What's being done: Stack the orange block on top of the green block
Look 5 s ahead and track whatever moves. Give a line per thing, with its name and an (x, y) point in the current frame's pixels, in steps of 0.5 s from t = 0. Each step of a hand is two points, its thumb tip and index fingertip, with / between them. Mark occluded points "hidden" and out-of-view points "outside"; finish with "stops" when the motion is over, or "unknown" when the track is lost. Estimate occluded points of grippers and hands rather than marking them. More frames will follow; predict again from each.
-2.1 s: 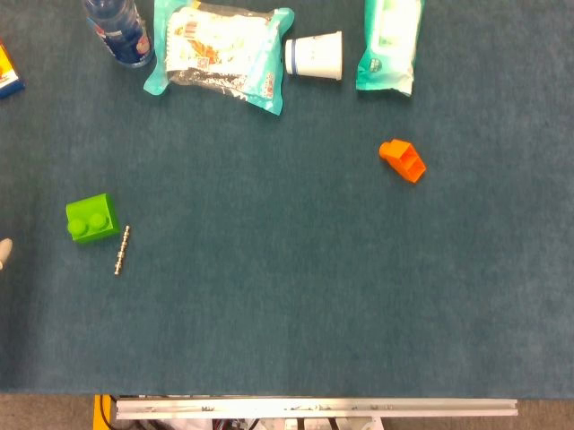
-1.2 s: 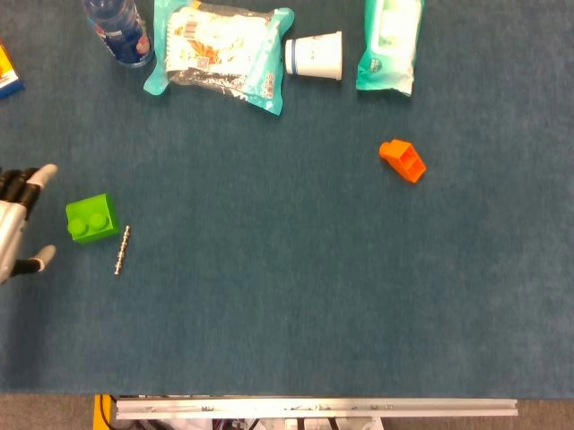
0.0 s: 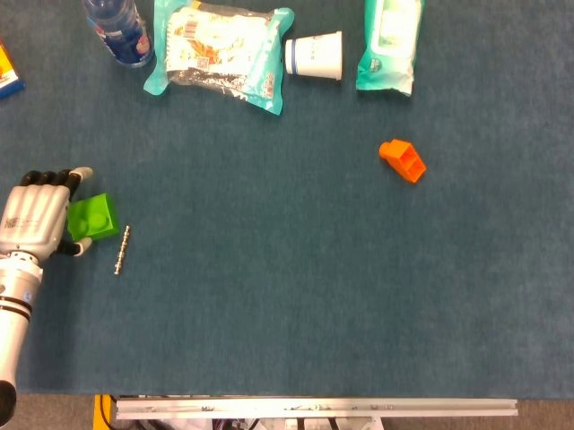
green block: (92, 219) (91, 216) (101, 205) (156, 186) (212, 184) (248, 190) (269, 193) (276, 194) stops
left hand: (87, 242)/(89, 173) (84, 240)/(84, 191) (94, 229)/(93, 183) (146, 210)/(151, 162) (202, 208)/(211, 159) (237, 212)/(247, 164) (259, 215)/(268, 168) (266, 217)/(275, 166) (260, 215)/(274, 136) (180, 196)/(183, 112) (54, 210)/(40, 144)

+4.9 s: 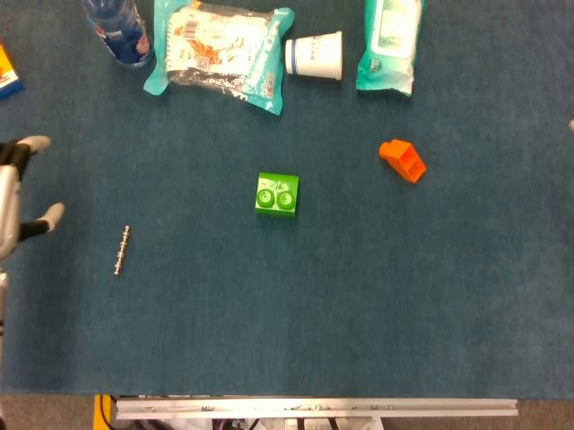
orange block: (404, 160) (404, 160) (404, 160) (404, 160) (404, 160) (404, 160) (409, 170) (414, 194) (406, 203) stops
left hand: (59, 208)/(46, 142) (23, 223)/(4, 159) (33, 228)/(18, 167) (30, 233)/(15, 171) (29, 235)/(13, 175) (30, 237)/(16, 176) (33, 238)/(18, 178) (35, 242)/(22, 182) (33, 244)/(20, 184) (35, 247)/(22, 187) (32, 252)/(18, 192)
right hand: (572, 208)/(572, 125) (518, 204)/(495, 124) (459, 201)/(422, 124) (428, 189)/(390, 115) (407, 187)/(369, 116) (411, 195)/(372, 126) (421, 209)/(380, 140) (432, 241)/(387, 172) (423, 260)/(370, 193) (434, 195)/(390, 133) (419, 188)/(370, 127)

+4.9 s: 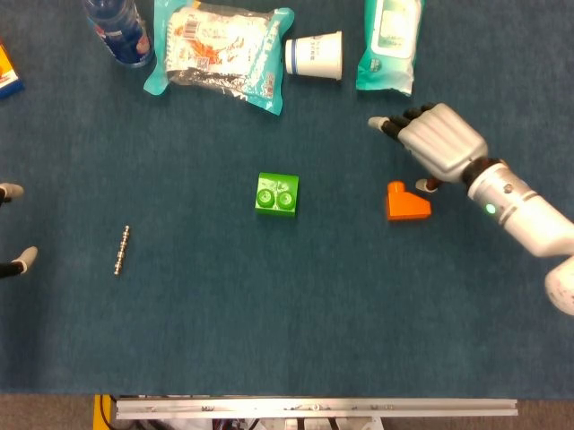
orange block: (406, 203) (403, 213) (398, 230) (398, 230) (398, 230) (398, 230) (397, 230) (402, 219) (419, 194) (419, 160) (410, 149)
right hand: (420, 185)/(372, 122) (414, 202)/(363, 149) (424, 238)/(365, 187) (422, 228)/(386, 191) (422, 226)/(394, 199) (419, 225)/(396, 203) (417, 223)/(396, 206) (420, 214)/(399, 196) (432, 186)/(406, 176) (433, 149)/(404, 149) (425, 137)/(396, 142)

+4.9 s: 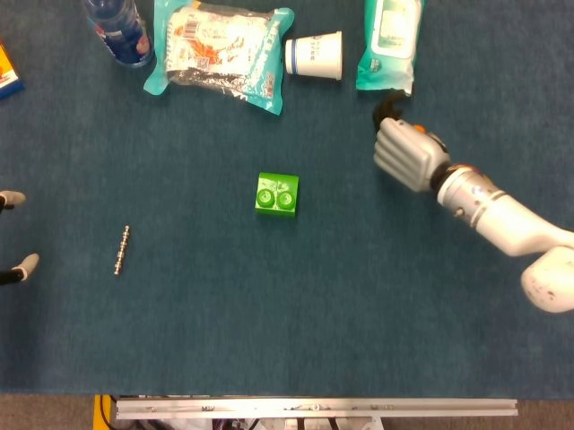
orange block: (411, 150) (406, 148) (407, 148) (413, 149) (413, 149) (413, 149) (412, 149) (402, 166) (394, 186) (386, 199) (382, 203)
left hand: (34, 257)/(21, 198) (32, 260)/(19, 201) (30, 260)/(17, 201) (34, 258)/(21, 198) (38, 257)/(25, 198) (42, 258)/(30, 198) (43, 258)/(32, 198) (43, 258)/(32, 198) stops
right hand: (426, 137)/(397, 142) (422, 137)/(393, 142) (418, 140)/(361, 139) (431, 150)/(367, 117) (435, 181)/(383, 106) (428, 184)/(391, 106) (426, 193)/(391, 117) (414, 218)/(371, 147) (407, 234)/(357, 166) (396, 246)/(342, 180) (385, 247)/(330, 182)

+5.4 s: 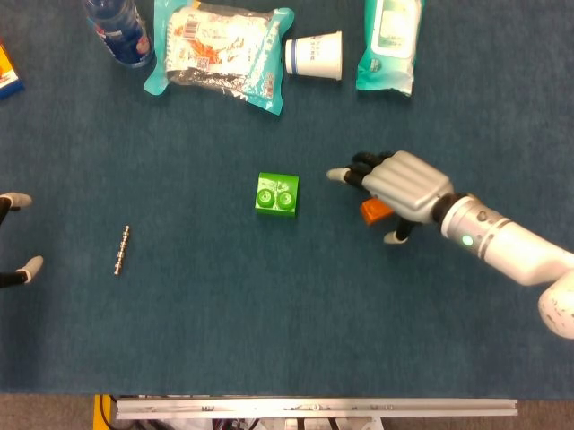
green block: (277, 194) (277, 194) (277, 194) (277, 194) (277, 194) (277, 194) (277, 194) (277, 194) (276, 194) (270, 193) (264, 195)
orange block: (381, 207) (381, 207) (381, 207) (375, 207) (360, 209) (340, 223) (330, 219) (323, 201) (316, 183) (304, 170) (287, 164)
left hand: (39, 260)/(27, 200) (39, 261)/(28, 201) (37, 261)/(25, 201) (35, 262)/(22, 202) (32, 262)/(20, 203) (33, 263)/(20, 203) (32, 262)/(20, 202) (29, 262)/(16, 202) (26, 262)/(12, 202) (22, 261)/(7, 201) (21, 261)/(6, 201)
right hand: (388, 238)/(332, 174) (408, 230)/(367, 184) (397, 223)/(365, 188) (387, 218)/(363, 192) (370, 219)/(349, 197) (351, 232)/(329, 212) (341, 228)/(319, 207) (333, 212)/(312, 190) (326, 195)/(307, 171) (313, 182)/(295, 158) (298, 178)/(278, 152)

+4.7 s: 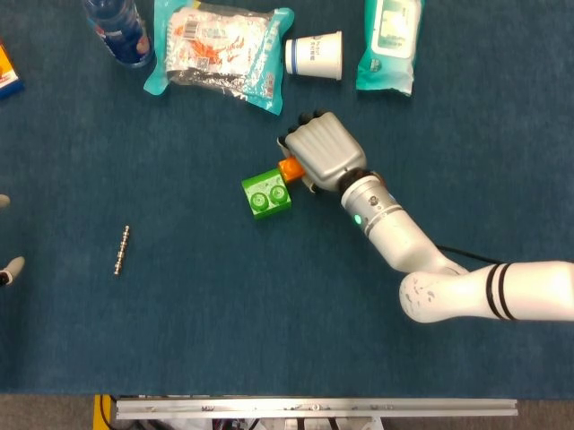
orange block: (296, 167) (282, 163) (267, 187) (269, 191) (269, 194) (269, 195) (268, 197) (265, 197) stops
right hand: (306, 179)/(287, 154) (292, 176)/(273, 150) (278, 198)/(255, 174) (280, 202)/(257, 178) (281, 205)/(258, 181) (280, 206)/(257, 182) (278, 208)/(257, 183) (276, 208)/(254, 184) (275, 209)/(252, 185) stops

